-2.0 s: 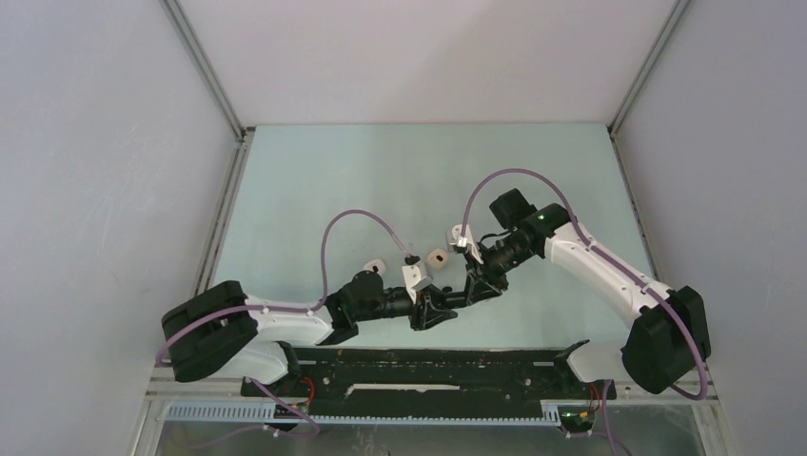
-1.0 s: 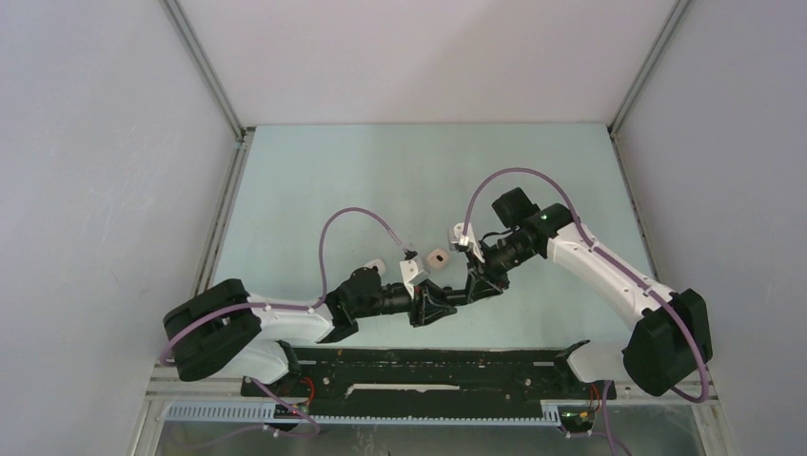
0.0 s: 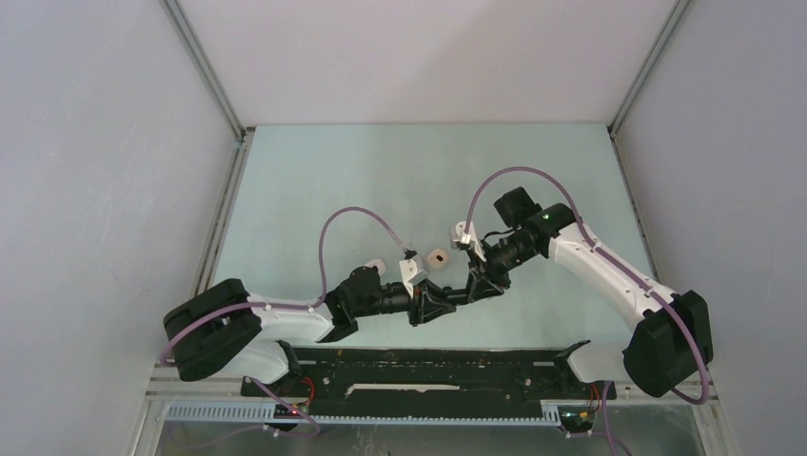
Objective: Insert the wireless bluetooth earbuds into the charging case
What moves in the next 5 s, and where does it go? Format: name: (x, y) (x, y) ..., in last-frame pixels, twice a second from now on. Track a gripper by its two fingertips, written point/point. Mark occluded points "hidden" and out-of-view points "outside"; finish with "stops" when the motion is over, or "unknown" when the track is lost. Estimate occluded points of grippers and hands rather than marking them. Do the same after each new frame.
robot's right gripper: (468, 299)/(467, 291) (468, 294)/(468, 284) (475, 276)/(475, 265) (469, 298)/(464, 274) (465, 308)/(461, 287) (467, 306)/(464, 288) (468, 301)/(465, 285) (471, 295)/(468, 278) (470, 299)/(466, 282) (467, 306)/(464, 294) (466, 302)/(465, 296)

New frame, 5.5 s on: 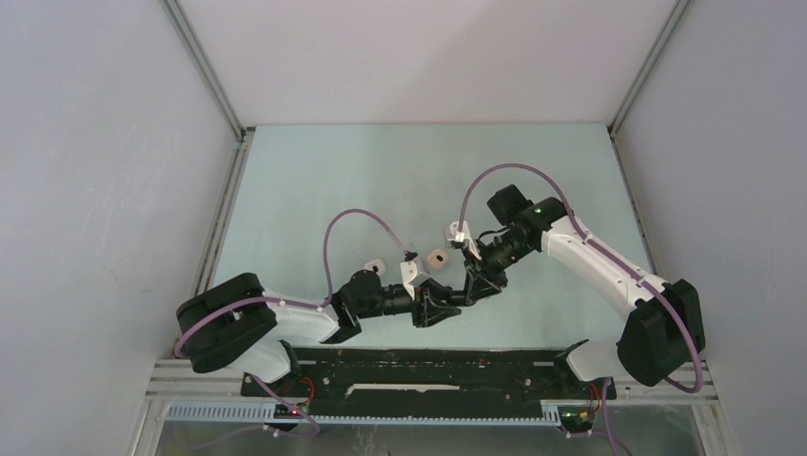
black charging case: (462, 299) (462, 297) (462, 296) (462, 297) (462, 297) (463, 296) (463, 295) (464, 297) (465, 296) (446, 289) (417, 282)
robot's left gripper: (458, 298)/(461, 310) (457, 296)/(461, 307) (456, 293)/(460, 305) (457, 297)/(459, 304) (458, 296)/(460, 304) (457, 294)/(461, 305) (458, 296)/(460, 301) (457, 299)/(458, 304) (458, 300)/(459, 305) (439, 286)/(441, 290) (410, 287)/(412, 292)
robot's right gripper: (466, 299)/(465, 293) (467, 297)/(466, 291) (468, 297)/(467, 290) (468, 298)/(467, 291) (468, 299)/(466, 293) (469, 297)/(468, 291) (469, 297)/(468, 291) (469, 295)/(467, 284) (469, 287)/(469, 274) (476, 273)/(475, 262) (469, 253)/(470, 249)

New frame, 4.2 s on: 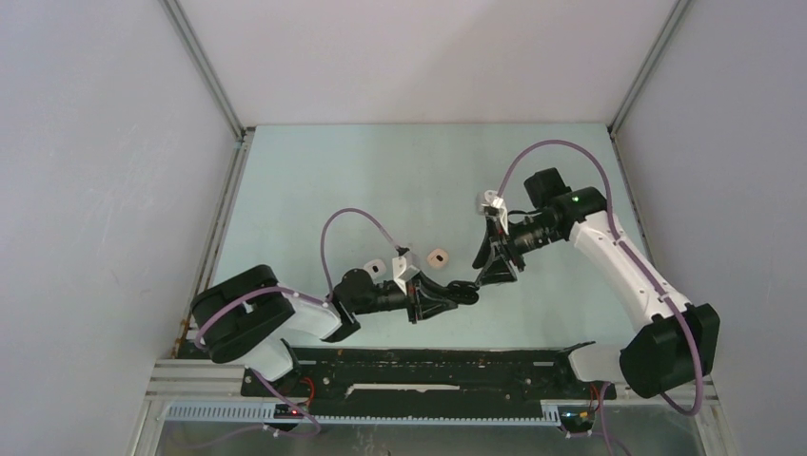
black charging case: (464, 293) (434, 286) (408, 272) (388, 256) (380, 252) (380, 252) (380, 253) (382, 256) (397, 266) (416, 276) (418, 278)
black earbud: hidden hidden (446, 291) (446, 291) (446, 291) (446, 292) (447, 294) (448, 298) (439, 291) (428, 278) (425, 277)
robot's left gripper: (456, 296)/(457, 301) (431, 284)/(433, 289) (403, 278)/(405, 281) (382, 262)/(386, 264) (376, 260)/(380, 262) (376, 260)/(380, 262) (377, 262)/(381, 264) (378, 264)/(382, 266) (398, 272)/(400, 275) (413, 284)/(414, 288) (414, 284)/(416, 288)
robot's right gripper: (475, 283)/(472, 268) (473, 259)/(475, 252) (457, 259)/(457, 254) (446, 283)/(445, 277) (445, 288)/(443, 280) (445, 289)/(443, 281) (448, 294)/(446, 288) (449, 298)/(448, 296) (441, 277)/(440, 276) (429, 275)/(429, 274) (424, 274)/(424, 273)

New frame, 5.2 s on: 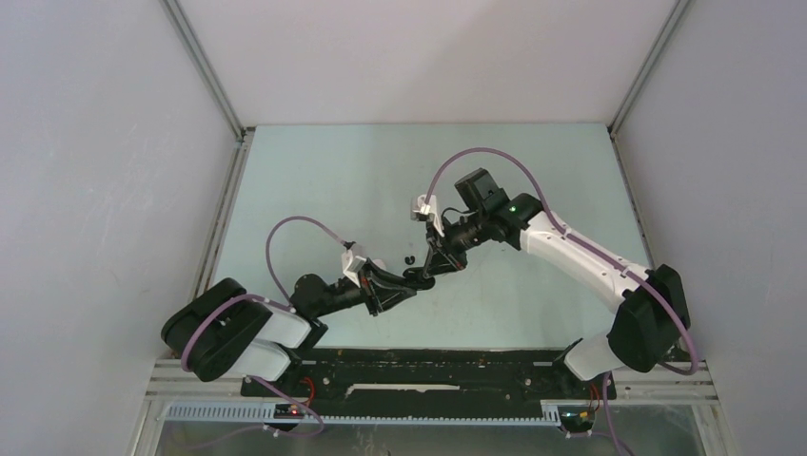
black charging case: (419, 278) (419, 278) (419, 276) (419, 276) (417, 272) (400, 256) (367, 235) (358, 232) (352, 228) stops
black earbud: (425, 276) (425, 276) (426, 275) (426, 275) (425, 275) (408, 260) (374, 236) (365, 232) (360, 228) stops
robot's left gripper: (415, 284)/(416, 289) (414, 284)/(416, 288) (414, 282)/(415, 286) (413, 281)/(415, 285) (413, 279)/(414, 283) (394, 262)/(397, 265) (364, 245)/(368, 247) (357, 242)/(362, 243) (352, 240)/(356, 241) stops
robot's right gripper: (424, 274)/(423, 272) (424, 274)/(424, 272) (426, 273)/(426, 271) (426, 277)/(426, 274) (443, 271)/(443, 260) (456, 267)/(457, 261) (423, 282)/(422, 274) (415, 280)/(413, 273) (403, 253)/(405, 245) (397, 251)/(407, 239) (402, 260)/(411, 246)

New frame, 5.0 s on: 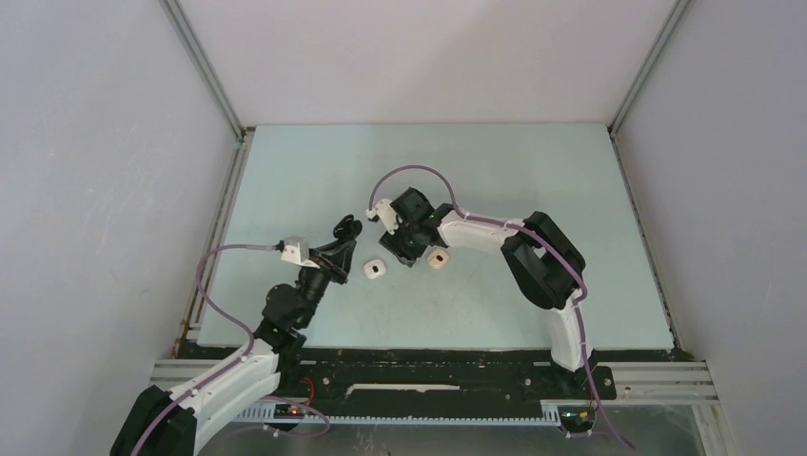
robot's right gripper: (403, 260)/(412, 246) (422, 255)/(431, 242) (428, 244)/(434, 237) (425, 242)/(430, 237) (424, 245)/(428, 240) (421, 245)/(425, 240) (420, 248)/(424, 243) (420, 249)/(421, 247) (417, 244)/(419, 241) (417, 248)/(420, 244) (416, 249)/(417, 249)

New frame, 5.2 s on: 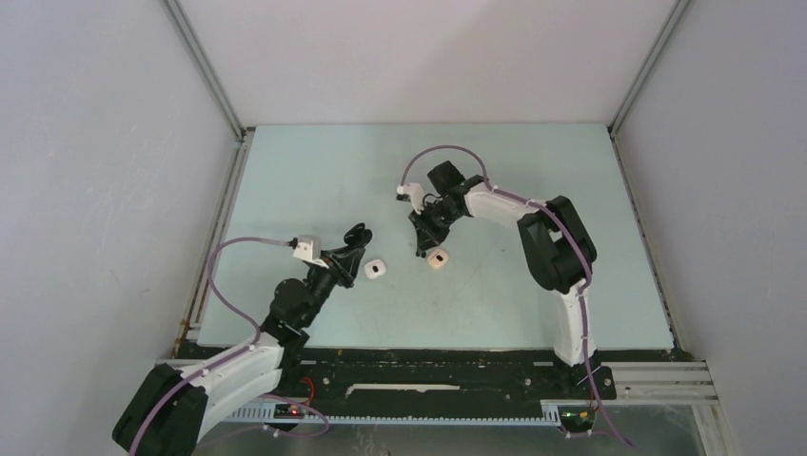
black charging case: (358, 236) (398, 260) (423, 271) (429, 282) (430, 283) (430, 284) (430, 285) (429, 280) stops
black earbud: (366, 236) (406, 264) hidden (436, 288) (436, 288) (436, 289) (436, 290) (435, 285) (434, 281) (434, 281) hidden
black earbud: (420, 253) (425, 268) (427, 276) (425, 277) (425, 277) (424, 278) (422, 280) (422, 277) stops
robot's left gripper: (357, 246)/(361, 247) (394, 269)/(397, 272) (420, 277)/(421, 281) (424, 288)/(425, 292) (424, 288)/(425, 293) (424, 288)/(425, 293) (423, 288)/(424, 292) (422, 283)/(423, 288) stops
robot's right gripper: (420, 249)/(420, 249) (425, 263)/(425, 263) (426, 278)/(426, 277) (423, 271)/(423, 270) (422, 273)/(422, 272) (420, 274)/(420, 273) (419, 274)/(419, 273) (421, 273)/(421, 273) (420, 271)/(420, 271) (416, 273)/(416, 273) (423, 283)/(424, 266)

